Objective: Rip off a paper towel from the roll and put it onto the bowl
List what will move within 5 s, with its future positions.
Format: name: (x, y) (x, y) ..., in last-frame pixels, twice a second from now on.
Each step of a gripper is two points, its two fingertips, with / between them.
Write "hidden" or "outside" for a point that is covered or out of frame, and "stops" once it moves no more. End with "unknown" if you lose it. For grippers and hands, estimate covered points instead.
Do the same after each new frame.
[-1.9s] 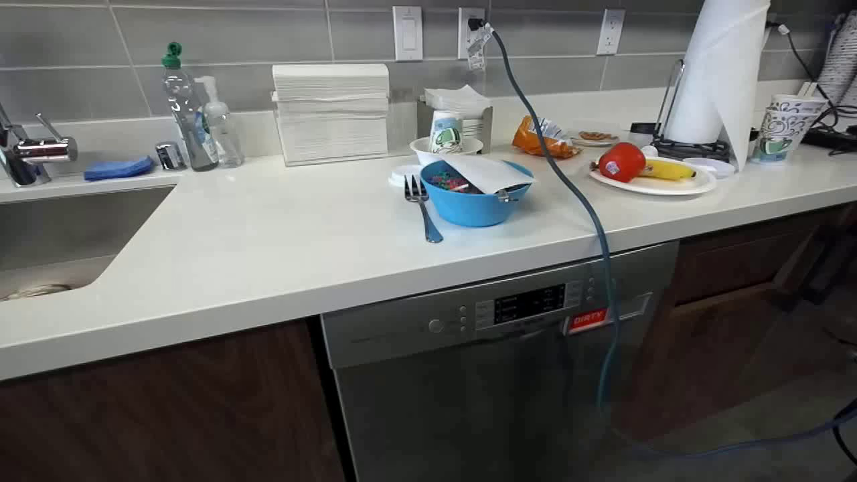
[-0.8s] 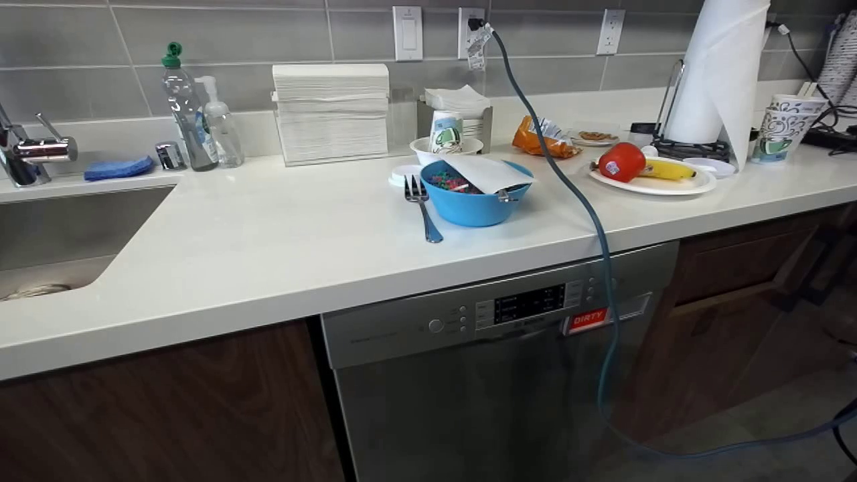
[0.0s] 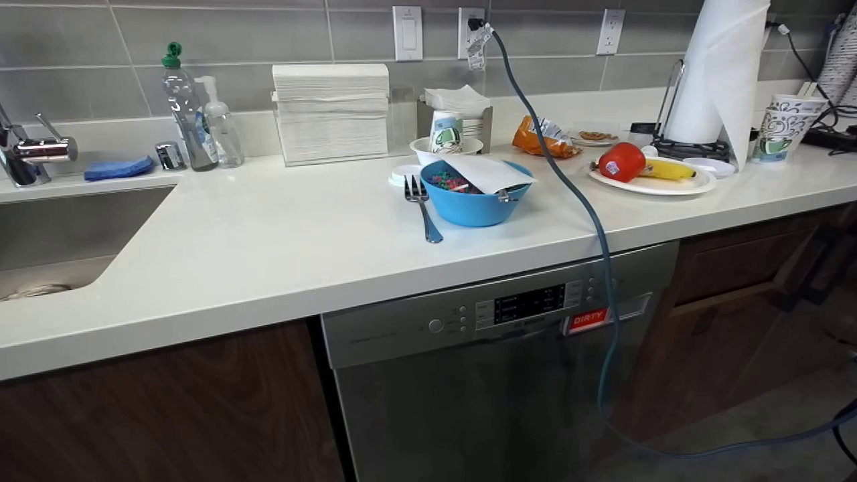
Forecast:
white paper towel sheet: (735, 78) (735, 78) (735, 78) (735, 78) (735, 78) (735, 78) (736, 78) (739, 78) (745, 77) (749, 81) (753, 85)
gripper: outside outside outside outside (829, 0)/outside (799, 16)/(740, 10) (776, 24)/(721, 18) (778, 29)/(723, 25) (795, 22)/(735, 24) (808, 18)/(747, 25) (784, 36)/(756, 39)

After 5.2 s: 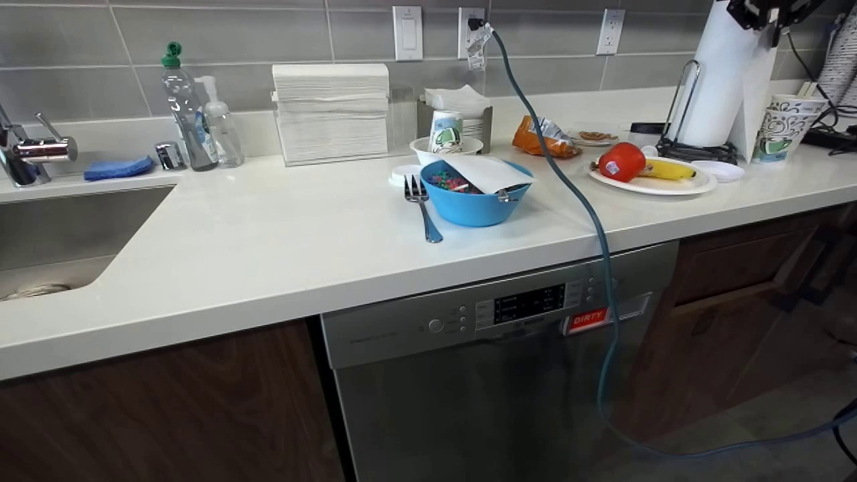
white paper towel sheet: (754, 87) (758, 93) (762, 99) (773, 107) (783, 114) (790, 122) (796, 130) (801, 138) (799, 144) (795, 150) (791, 155)
white paper towel roll: (727, 67) (729, 68) (732, 68) (736, 68) (739, 68) (742, 69) (746, 69) (750, 70) stops
black wire paper towel holder: (700, 120) (703, 121) (705, 122) (708, 122) (709, 122) (712, 123) (716, 123) (720, 124) stops
gripper: (775, 42)/(763, 43) (758, 45)/(757, 45) (761, 56)/(760, 56) (767, 72)/(766, 72) (775, 85)/(775, 85) (781, 98)/(780, 98) (783, 107)/(782, 107) (784, 115)/(784, 115) (784, 129)/(784, 129) (782, 144)/(781, 144) (772, 145)/(772, 145)

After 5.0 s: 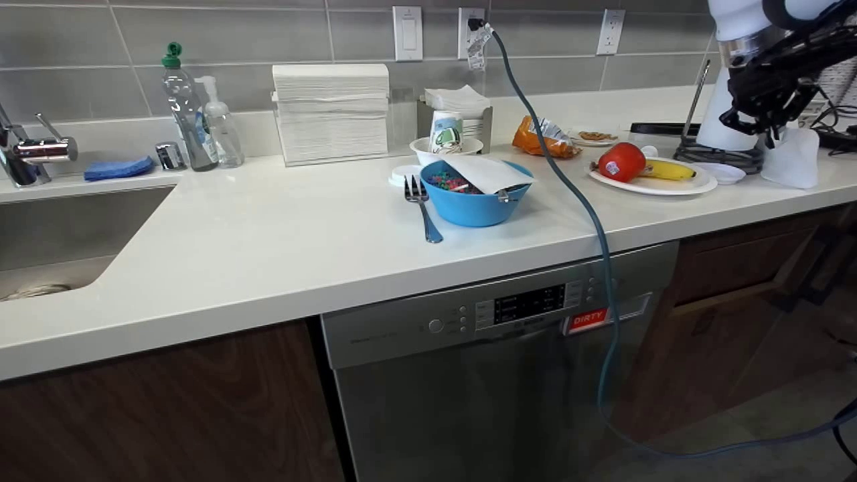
white paper towel sheet: (791, 155) (771, 154) (752, 147) (741, 147) (727, 152) (710, 157) (676, 135) (635, 109) (572, 75) (569, 77) (508, 114)
gripper: (772, 145)/(772, 145) (748, 149)/(748, 149) (726, 154)/(726, 154) (714, 160)/(714, 161) (704, 163)/(704, 163) (693, 170)/(692, 170) (676, 165)/(675, 165) (622, 89)/(621, 89) (567, 59)/(566, 59) (566, 60)/(565, 60) (500, 98)/(500, 98)

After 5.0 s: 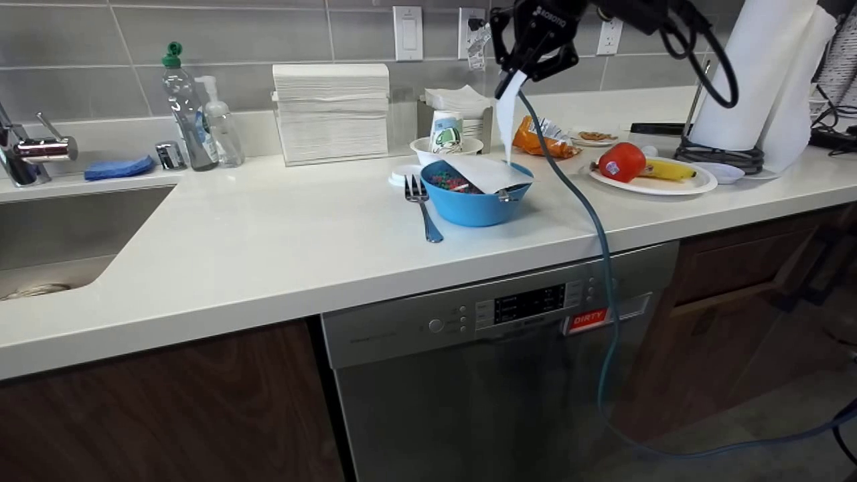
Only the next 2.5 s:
white paper towel sheet: (508, 114) (492, 129) (477, 144) (468, 156) (469, 164) (470, 172)
gripper: (500, 98)/(500, 98) (434, 83)/(433, 82) (445, 105)/(445, 105) (480, 154)/(475, 152) (493, 123)/(456, 110) (556, 10)/(496, 8)

